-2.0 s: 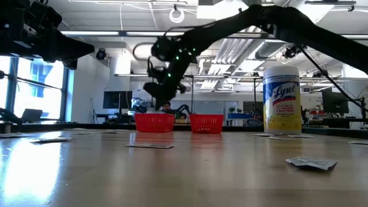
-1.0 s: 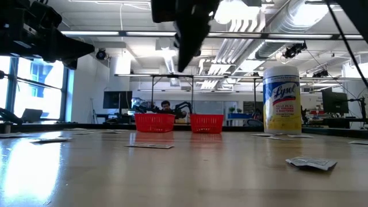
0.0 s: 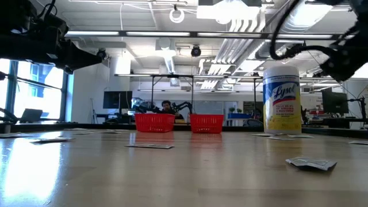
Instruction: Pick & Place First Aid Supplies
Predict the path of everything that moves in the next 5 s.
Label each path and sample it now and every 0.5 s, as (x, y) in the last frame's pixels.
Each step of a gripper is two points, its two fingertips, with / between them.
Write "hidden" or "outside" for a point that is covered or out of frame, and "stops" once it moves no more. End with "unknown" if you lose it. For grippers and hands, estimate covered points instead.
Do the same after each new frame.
white first aid packet: hidden hidden hidden hidden hidden (209, 94) (177, 102) (154, 108) hidden hidden hidden
robot's right gripper: outside outside outside outside (363, 128)/(363, 128) (225, 95)/(225, 95) (159, 90)/(159, 90) (162, 110)/(162, 110) (161, 110)/(166, 111) (203, 81)/(206, 80) (267, 95)/(269, 93)

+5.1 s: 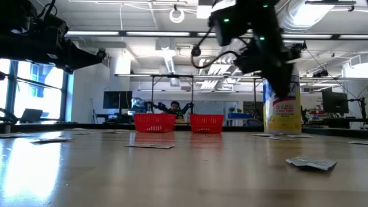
white first aid packet: (363, 143) (363, 143) (363, 143) (363, 143) (363, 143) (363, 141) (357, 140) (342, 141) (328, 141) stops
robot's right gripper: (285, 98)/(287, 96) (344, 117)/(350, 116) outside outside outside outside outside (310, 137)/(310, 137) (341, 135)/(347, 134) (342, 147)/(352, 145) (342, 151)/(348, 150)

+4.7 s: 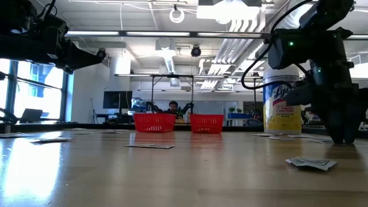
white first aid packet: (325, 140) (327, 139) (313, 133) (259, 112) (178, 92) (154, 102) hidden hidden hidden hidden hidden
robot's right gripper: (343, 151)/(353, 150) (339, 149)/(343, 148) (339, 147)/(340, 147) (265, 108)/(265, 108) (184, 98)/(184, 98) (159, 106)/(159, 106) (157, 119)/(161, 119) (192, 91)/(196, 90) (244, 100)/(248, 99) (279, 117)/(285, 117) (279, 130)/(285, 132)

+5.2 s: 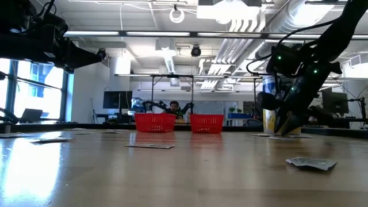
white first aid packet: (263, 135) (260, 135) (255, 131) (250, 128) (220, 86) (175, 89) hidden hidden hidden hidden hidden
robot's right gripper: (275, 133)/(281, 134) (272, 137)/(278, 138) (274, 138)/(274, 138) (255, 120)/(255, 120) (225, 77)/(225, 77) (182, 79)/(182, 79) (158, 102)/(158, 102) (160, 112)/(164, 112) (173, 83)/(175, 84) (241, 89)/(241, 89) (289, 115)/(289, 115)

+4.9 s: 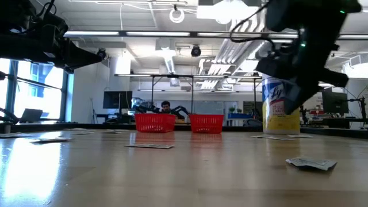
white first aid packet: (300, 136) (300, 137) (301, 137) (315, 140) (318, 141) (316, 141) (309, 141) (308, 141) (307, 141) (305, 141) (281, 129)
robot's right gripper: (286, 113)/(286, 113) (294, 134)/(294, 134) (300, 143)/(301, 143) (344, 132)/(344, 132) (298, 119)/(301, 120) (296, 140)/(303, 139) (294, 142)/(299, 141) (286, 136)/(288, 137) (286, 139)/(287, 138) (293, 151)/(293, 149) (290, 148)/(290, 148)

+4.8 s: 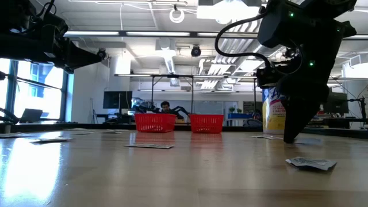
white first aid packet: (304, 141) (248, 112) (193, 84) (159, 95) (149, 108) hidden hidden hidden hidden hidden hidden
robot's right gripper: (293, 150)/(293, 150) (260, 125)/(260, 125) (183, 76)/(183, 76) (147, 85)/(147, 85) (149, 107)/(150, 107) (152, 107)/(155, 106) (186, 95)/(187, 95) (226, 104)/(226, 104) (263, 112)/(264, 111) (258, 134)/(262, 132) (257, 137)/(261, 134)

